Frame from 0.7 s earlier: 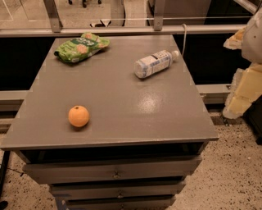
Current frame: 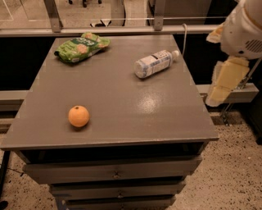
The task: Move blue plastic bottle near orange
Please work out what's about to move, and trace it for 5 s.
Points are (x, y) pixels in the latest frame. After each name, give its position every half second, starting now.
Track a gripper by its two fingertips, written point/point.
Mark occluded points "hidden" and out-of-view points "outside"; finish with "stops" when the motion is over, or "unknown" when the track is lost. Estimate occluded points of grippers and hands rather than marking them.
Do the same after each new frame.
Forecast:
clear plastic bottle with blue label: (156, 64) (156, 64) (156, 64) (156, 64) (156, 64) (156, 64) (156, 65) (156, 66) (156, 72) (155, 85) (147, 98)
robot gripper with yellow fingers: (211, 103)/(208, 39) (193, 96)/(186, 39) (174, 90)/(165, 40) (160, 85)/(150, 40) (157, 82)/(146, 41) (153, 79)/(143, 42) (151, 76)/(142, 48) (150, 74)/(144, 55) (151, 80)/(142, 64) (150, 94)/(139, 76) (143, 108)/(131, 88)

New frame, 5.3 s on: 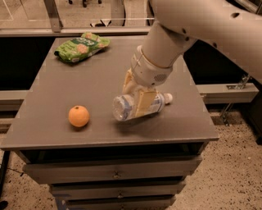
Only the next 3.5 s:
clear plastic bottle with blue label: (141, 105) (133, 107) (130, 109) (128, 109) (124, 108) (123, 108) stops
robot gripper with yellow fingers: (137, 116)/(125, 96) (129, 119)/(116, 98) (124, 122)/(112, 100) (122, 123)/(110, 100) (117, 121)/(105, 98) (124, 123)/(108, 88) (130, 124)/(111, 79) (135, 125)/(113, 73)

